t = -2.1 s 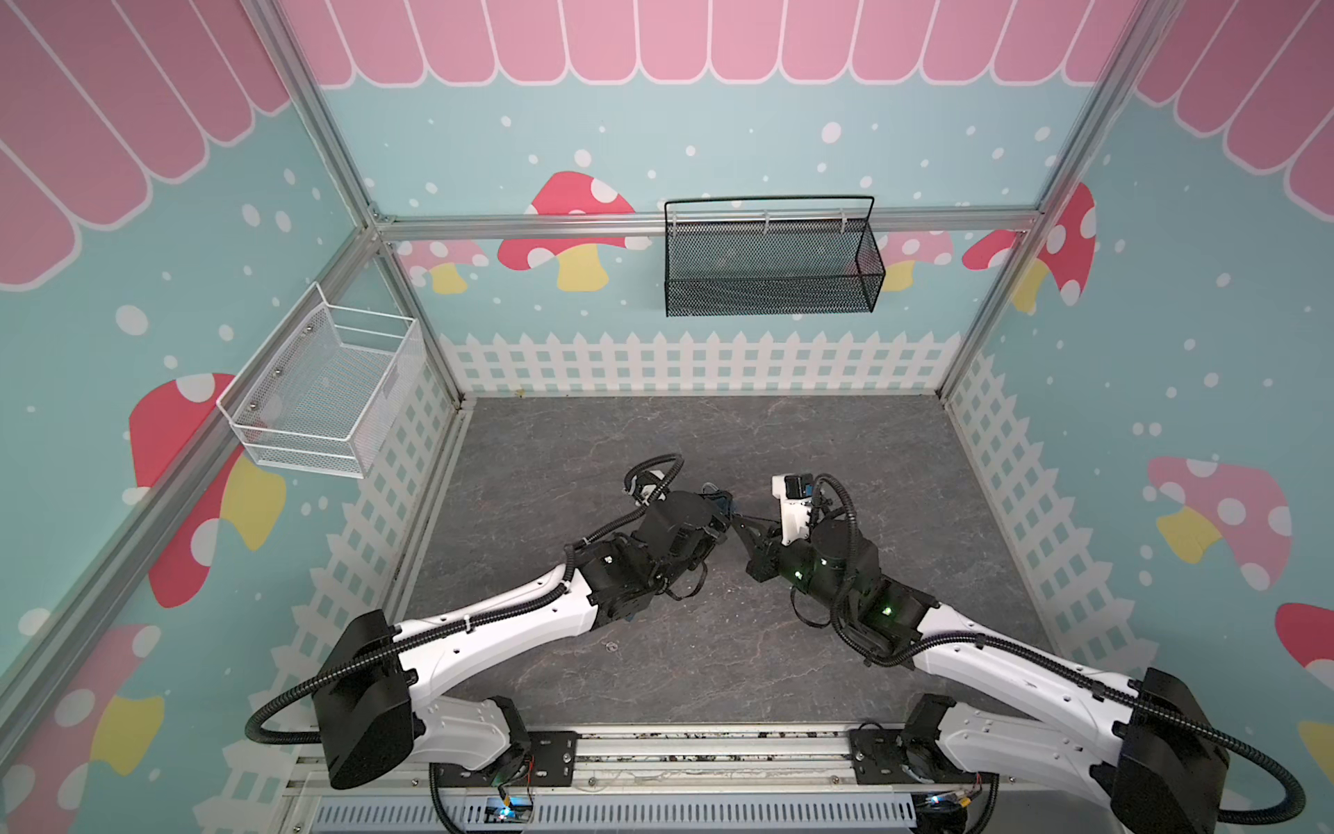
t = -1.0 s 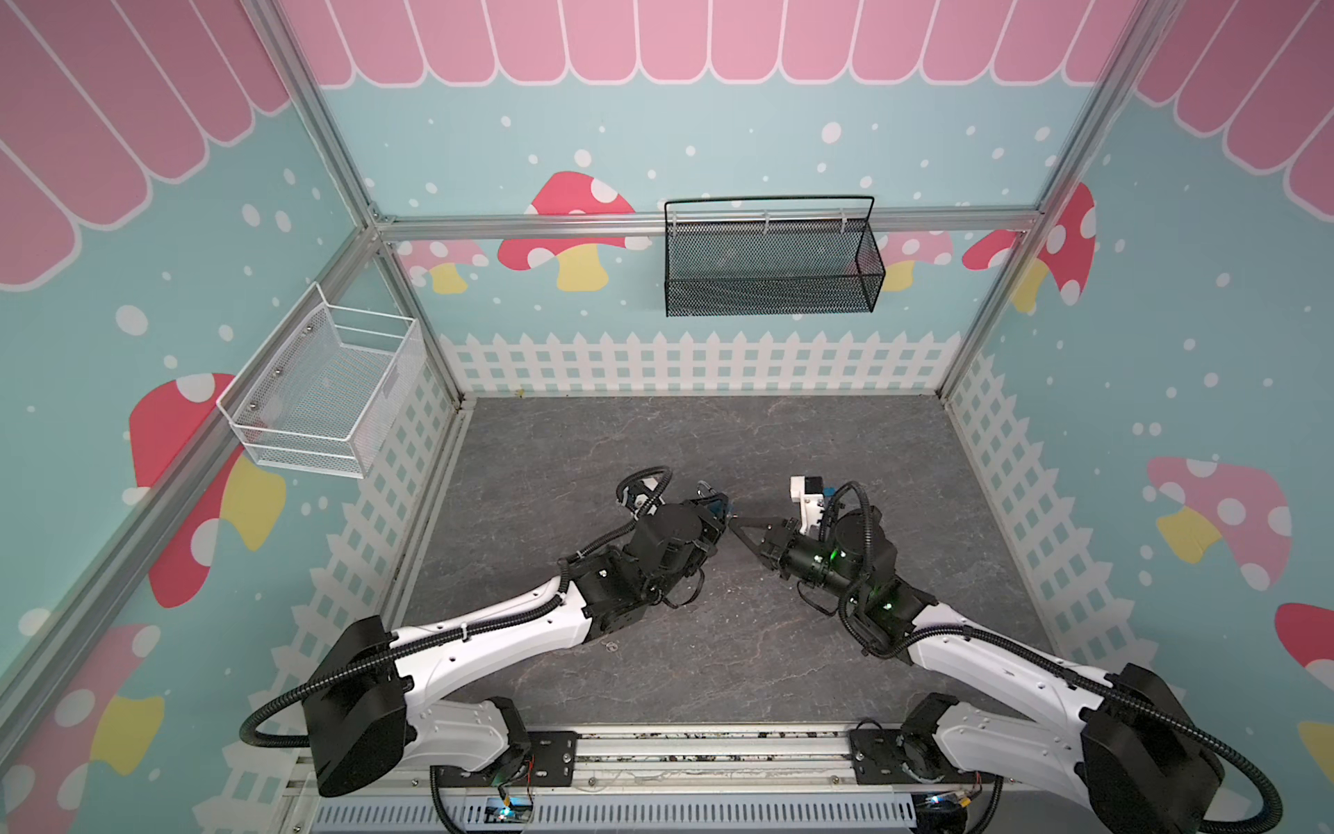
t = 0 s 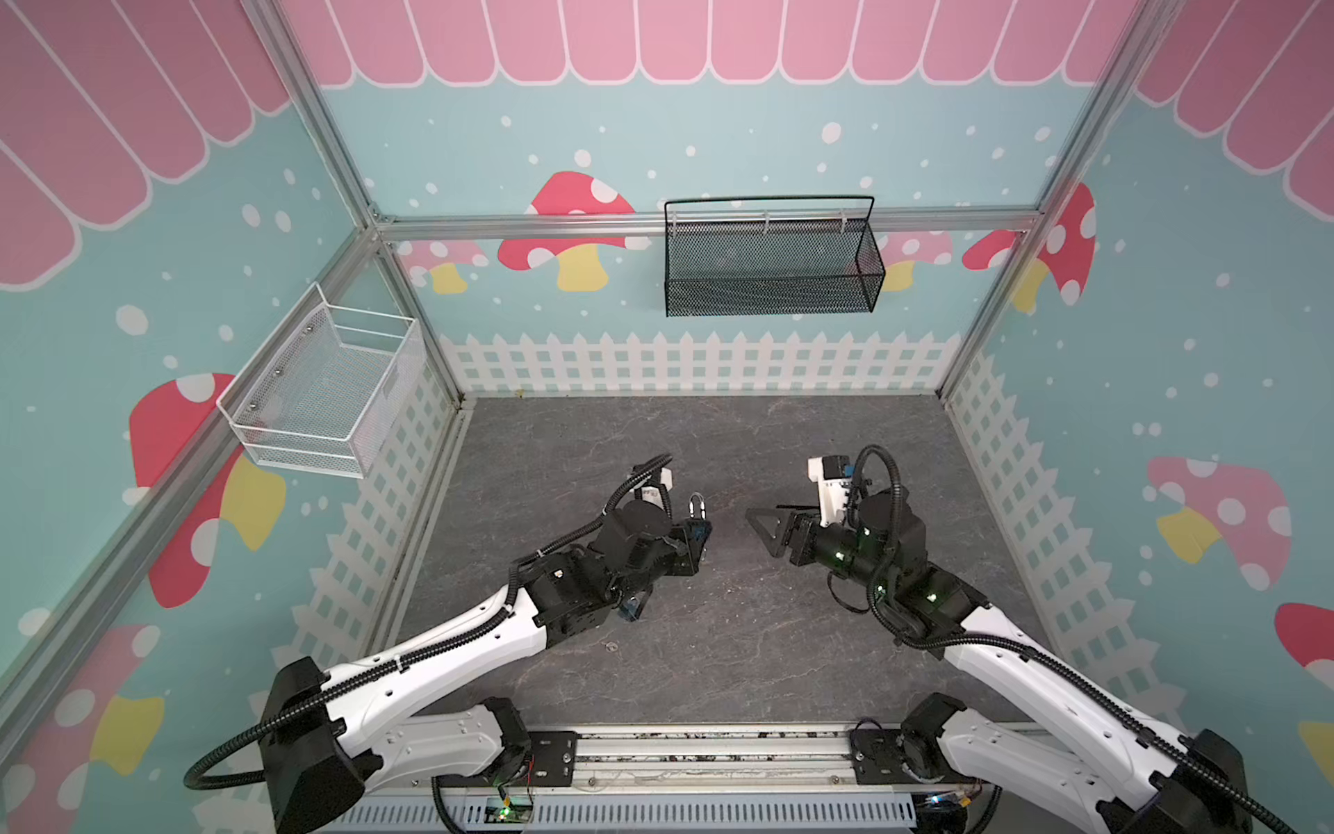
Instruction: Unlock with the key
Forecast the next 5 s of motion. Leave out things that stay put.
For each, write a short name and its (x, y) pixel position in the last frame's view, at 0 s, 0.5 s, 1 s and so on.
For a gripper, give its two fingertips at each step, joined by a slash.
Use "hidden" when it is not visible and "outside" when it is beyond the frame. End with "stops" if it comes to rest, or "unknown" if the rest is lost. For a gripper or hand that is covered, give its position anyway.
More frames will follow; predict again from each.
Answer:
large blue padlock: (700, 523) (704, 527) (707, 530) (711, 534) (710, 540) (707, 541) (698, 530) hidden hidden hidden (621, 541)
robot's left gripper: (691, 527)/(706, 527) (697, 548)/(710, 556) (701, 538)/(714, 547) (703, 538)/(716, 548) (700, 542)/(712, 553) (699, 540)/(712, 550) (678, 526)/(692, 532) (624, 524)/(638, 523) (618, 531)/(631, 531) (613, 541)/(632, 539) (610, 523)/(633, 519)
robot's right gripper: (748, 512)/(775, 510) (725, 507)/(757, 495) (712, 502)/(744, 489) (712, 505)/(745, 490) (717, 514)/(748, 497) (726, 524)/(756, 507) (734, 531)/(767, 515) (735, 547)/(766, 534) (731, 549)/(761, 538) (730, 549)/(760, 537) (699, 557)/(726, 542)

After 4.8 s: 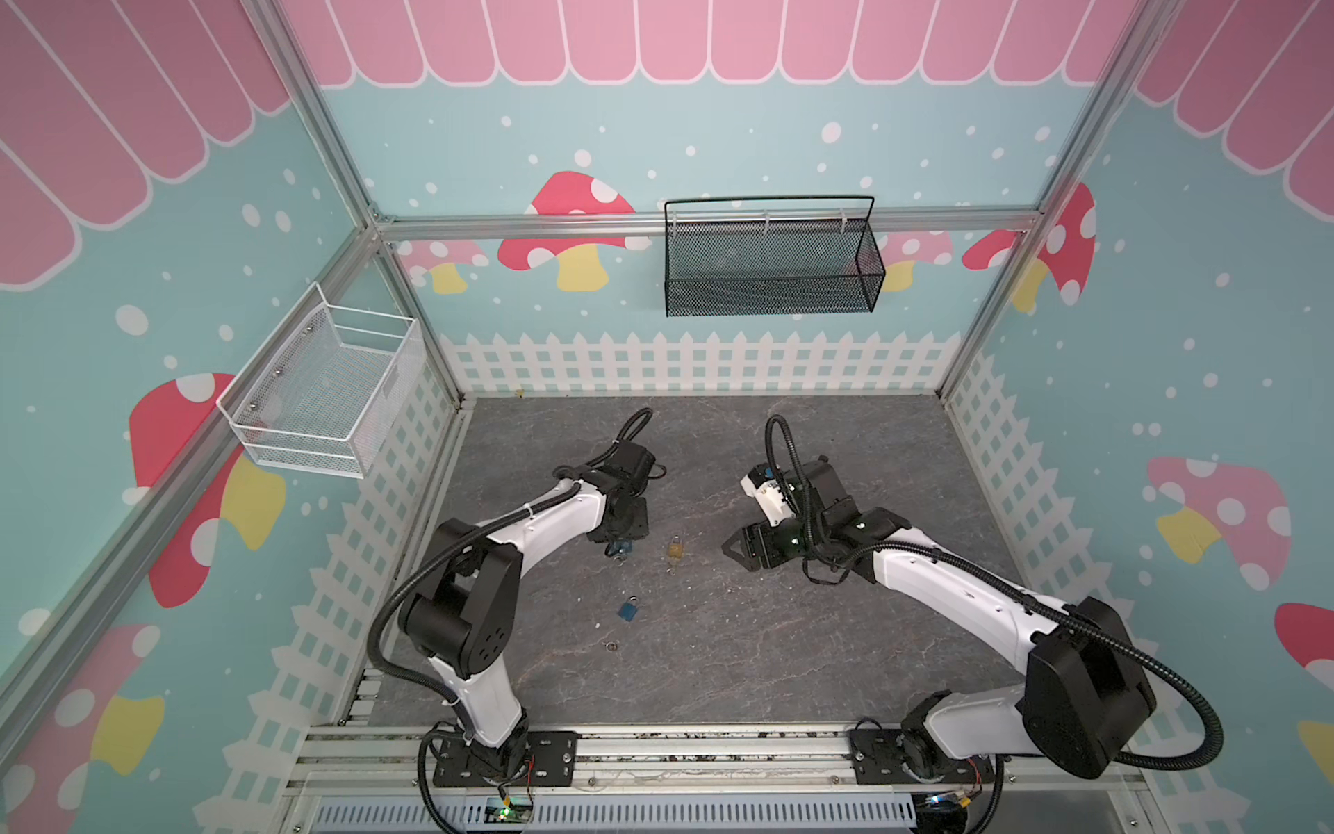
robot's left gripper: (612, 530)/(635, 527) (603, 545)/(626, 538) (597, 564)/(618, 554) (598, 563)/(618, 552) (599, 562)/(619, 551) (599, 562)/(618, 550) (591, 558)/(609, 545) (586, 561)/(604, 548) (586, 562)/(603, 548) (598, 554)/(612, 539) (616, 535)/(620, 515)
robot's right gripper: (724, 549)/(753, 537) (685, 571)/(709, 555) (669, 573)/(684, 561) (670, 572)/(677, 566) (668, 570)/(670, 568) (666, 568)/(668, 566) (650, 578)/(658, 571) (654, 575)/(661, 569) (657, 571)/(658, 570) (656, 549)/(656, 548) (658, 525)/(659, 524)

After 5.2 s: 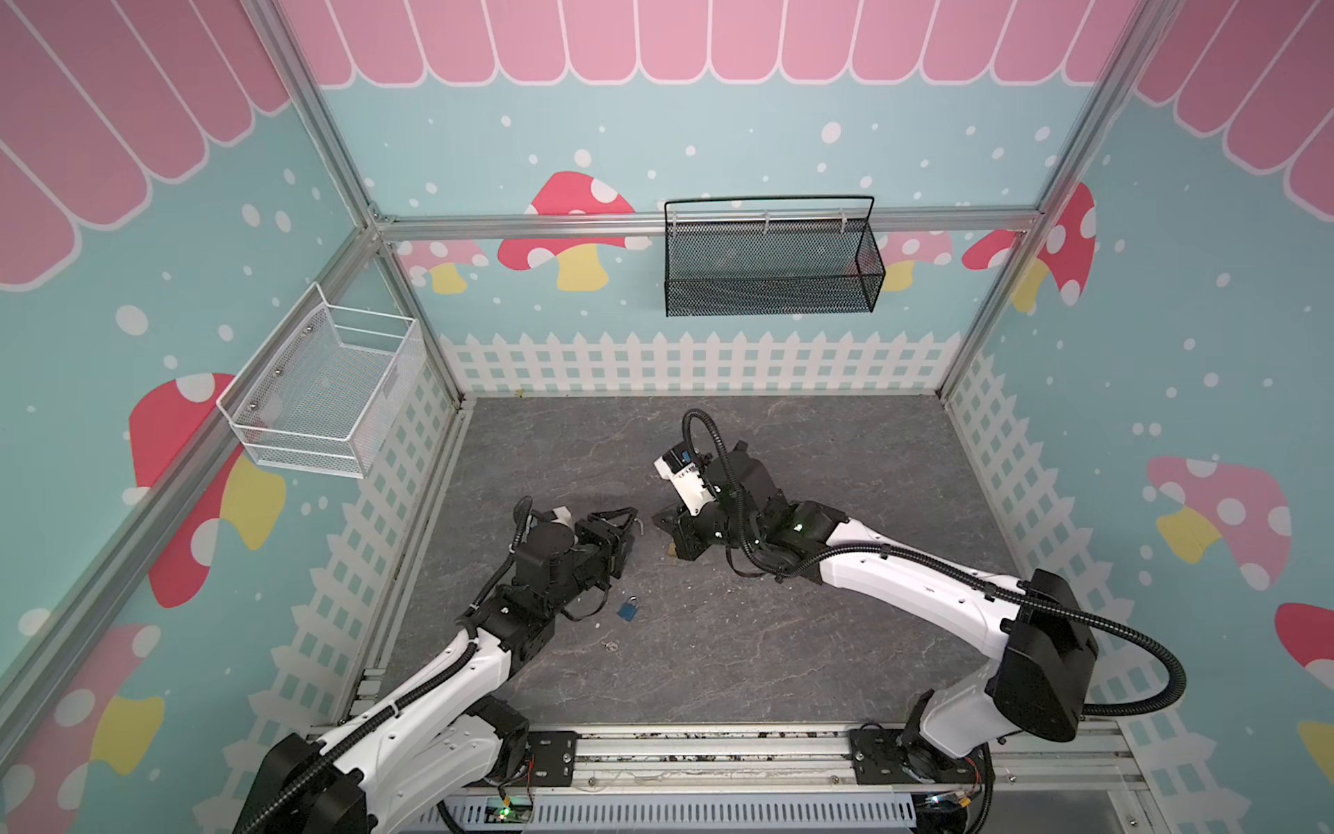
robot's left gripper: (633, 535)/(635, 511) (642, 515)/(645, 492) (628, 503)/(643, 489) (628, 498)/(646, 497) (671, 506)/(687, 523) (693, 503)/(704, 518) (695, 499)/(704, 511) stops
robot's right gripper: (654, 519)/(655, 519) (655, 504)/(657, 504) (674, 482)/(675, 482) (674, 480)/(676, 480) (684, 481)/(686, 481) (690, 484)/(691, 484) (693, 485)/(694, 485) (695, 483)/(696, 483) (695, 481)/(697, 481) (699, 480)/(701, 480) (717, 470)/(731, 464)

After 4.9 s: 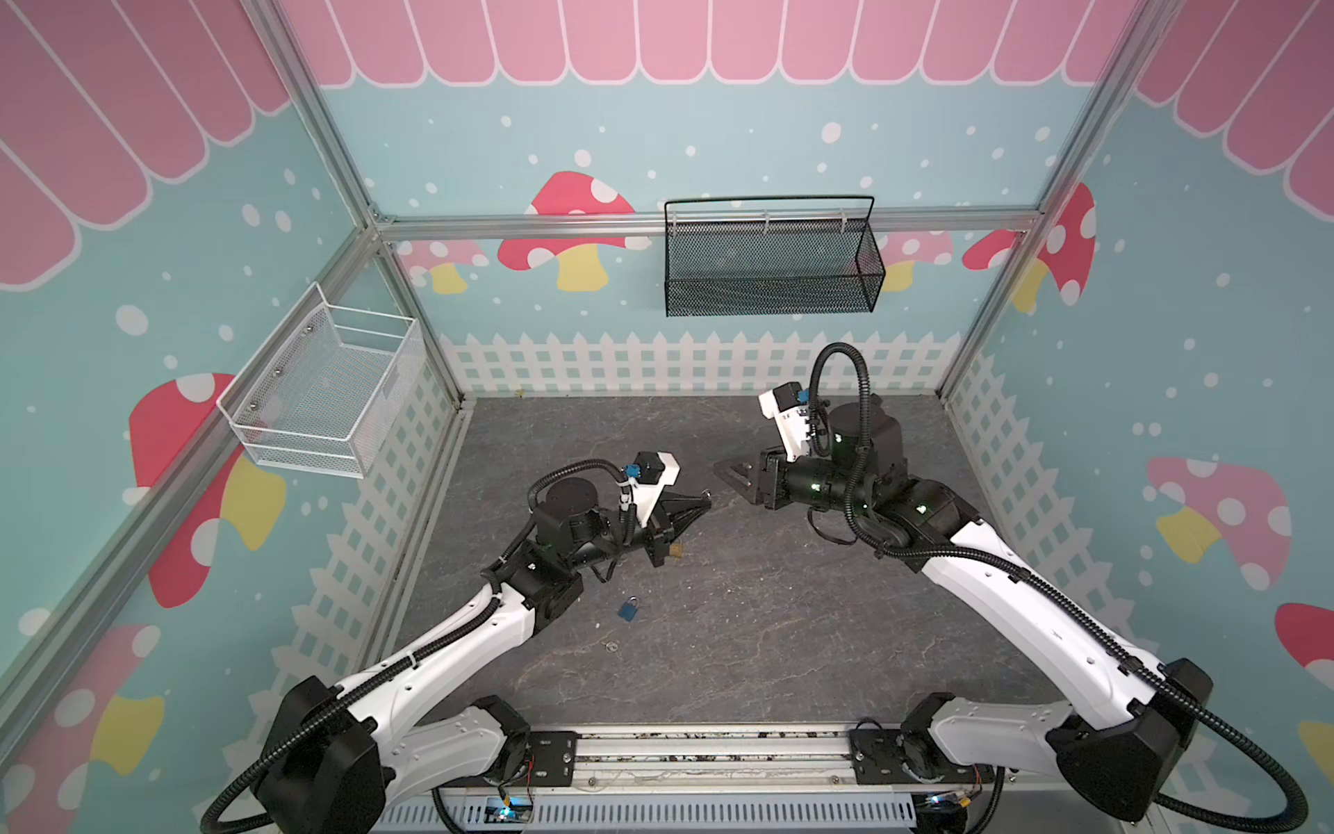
small silver key: (707, 494) (704, 494) (704, 493) (704, 492) (706, 489) (720, 483) (716, 473) stops
robot's left gripper: (709, 504)/(709, 504) (706, 506)/(707, 507) (709, 504)/(709, 505) (711, 505)/(711, 505) (710, 499)/(714, 508) (669, 486)/(688, 495) (702, 486)/(711, 481) (707, 465)/(709, 462) stops
robot's right gripper: (715, 468)/(730, 464) (711, 490)/(716, 475) (703, 501)/(705, 490) (704, 496)/(704, 493) (707, 490)/(707, 489) (727, 477)/(727, 477) (712, 472)/(713, 472) (720, 469)/(721, 469) (725, 470)/(725, 469) stops

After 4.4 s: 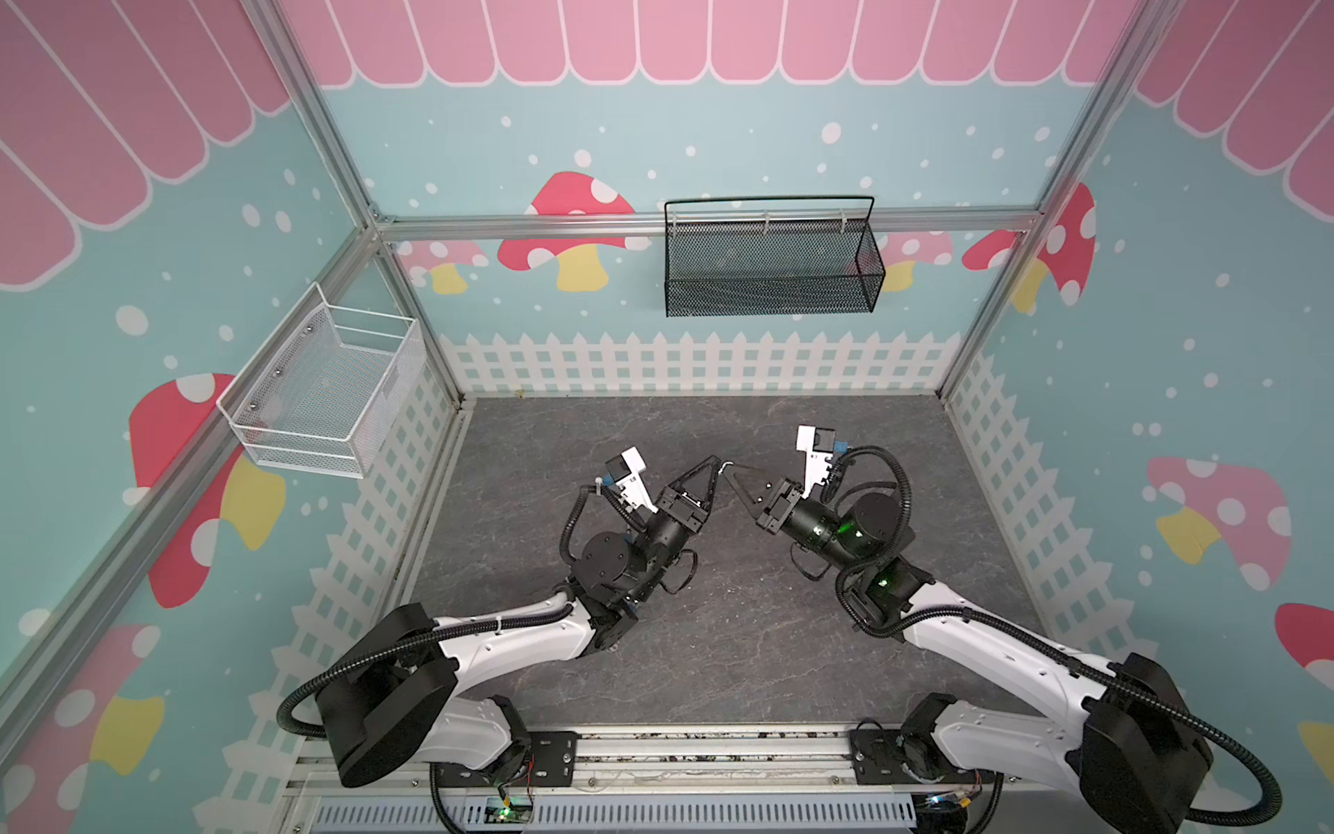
small silver key: (725, 467) (718, 467) (710, 467) (710, 482) (717, 492) (719, 492) (719, 492) (717, 492) (730, 529) (735, 561) (734, 569)
robot's left gripper: (718, 460)/(718, 460) (718, 461)/(719, 461) (700, 450)/(700, 450) (705, 475)/(705, 475) (714, 481)/(714, 481) (718, 478)/(718, 478) (719, 477)/(719, 477) (718, 475)/(718, 475) (682, 496)/(696, 493) (670, 544)/(693, 542) (671, 540)/(695, 542)
robot's right gripper: (726, 468)/(727, 468) (727, 468)/(729, 468) (739, 462)/(751, 458) (729, 490)/(734, 483) (722, 494)/(724, 490) (720, 496)/(720, 493) (719, 495)/(719, 494) (718, 494)/(718, 494) (736, 527)/(736, 527) (743, 577)/(744, 578) (741, 576)/(741, 576)

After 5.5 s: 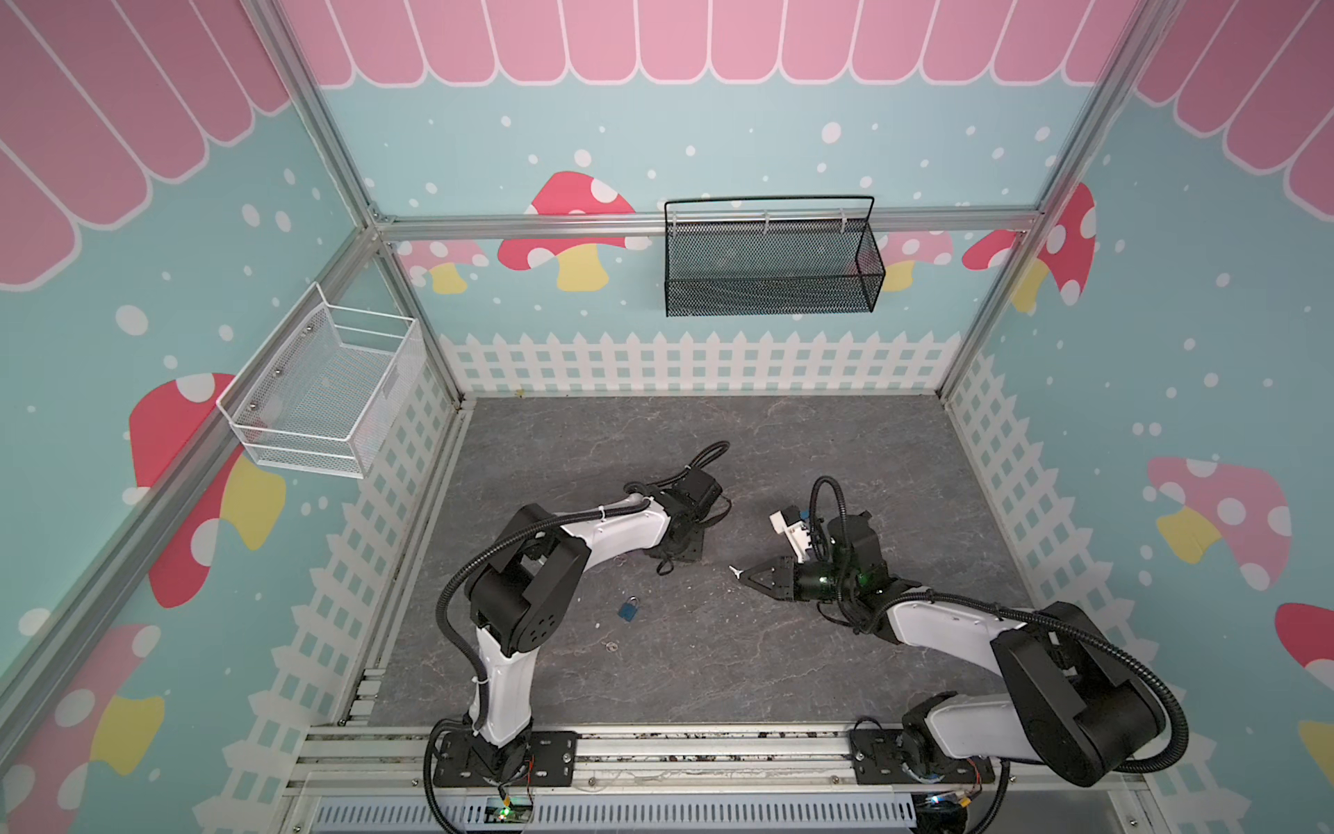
small silver key: (734, 571) (734, 571) (734, 571) (734, 569) (733, 556) (732, 542) (717, 537) stops
robot's left gripper: (668, 547)/(688, 549) (669, 548)/(686, 550) (674, 549)/(685, 551) (680, 546)/(689, 547) (701, 526)/(709, 523) (709, 524)/(715, 518) (707, 526)/(712, 519) stops
robot's right gripper: (740, 578)/(741, 578) (740, 579)/(740, 579) (739, 578)/(740, 579) (740, 577)/(741, 577) (753, 553)/(753, 553) (737, 548)/(738, 548) (723, 543)/(724, 543) stops

